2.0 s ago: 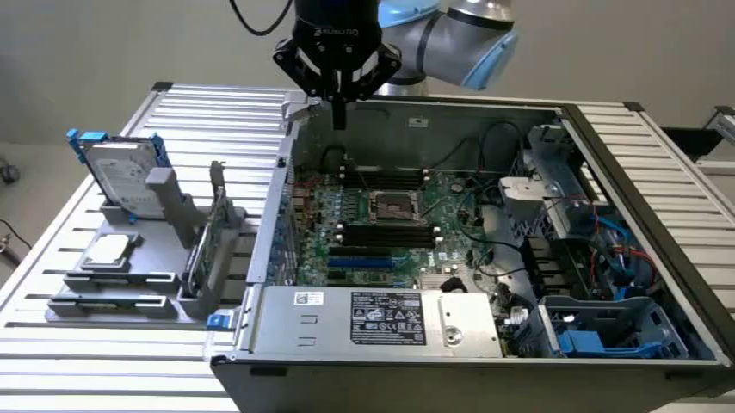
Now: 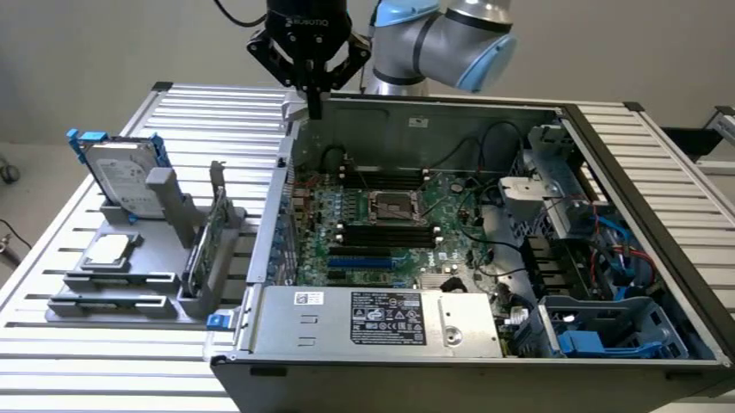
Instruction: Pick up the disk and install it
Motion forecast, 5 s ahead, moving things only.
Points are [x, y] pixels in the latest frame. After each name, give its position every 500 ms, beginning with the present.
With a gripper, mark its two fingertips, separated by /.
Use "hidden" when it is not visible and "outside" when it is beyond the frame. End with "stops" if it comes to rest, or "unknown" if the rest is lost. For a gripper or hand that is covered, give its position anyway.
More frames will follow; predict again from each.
gripper: [317, 121]/[317, 121] [299, 118]/[299, 118] [282, 119]/[281, 119] [264, 120]/[263, 120] [246, 119]/[245, 119] [227, 118]/[227, 118] [209, 116]/[208, 116] [192, 114]/[191, 114] [176, 110]/[176, 110] [161, 107]/[160, 107] [145, 103]/[145, 103]

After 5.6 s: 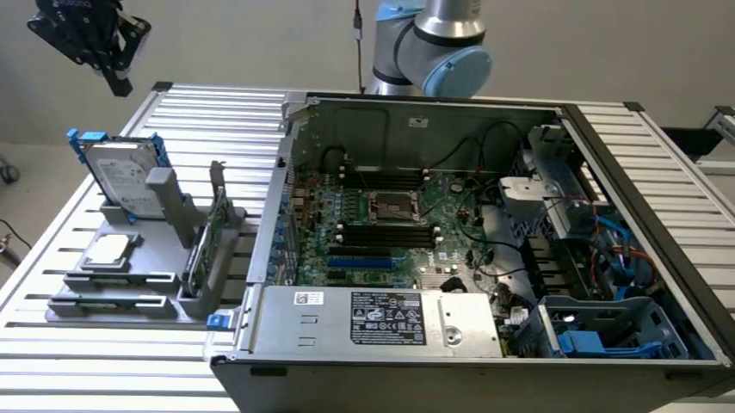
gripper: [127, 98]/[126, 98] [112, 94]/[111, 94] [99, 92]/[98, 92] [92, 92]/[92, 92] [90, 94]/[90, 94] [88, 97]/[87, 97] [87, 101]/[87, 100] stops

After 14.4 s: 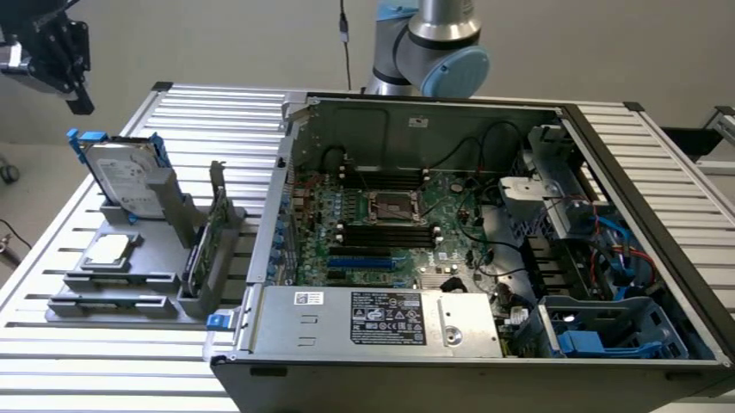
gripper: [88, 117]/[88, 118] [90, 117]/[89, 118] [93, 113]/[85, 125] [97, 114]/[83, 133] [99, 118]/[84, 140] [100, 123]/[85, 146] [102, 130]/[87, 153] [103, 137]/[89, 160] [106, 143]/[92, 166] [109, 148]/[96, 171] [112, 152]/[99, 175]

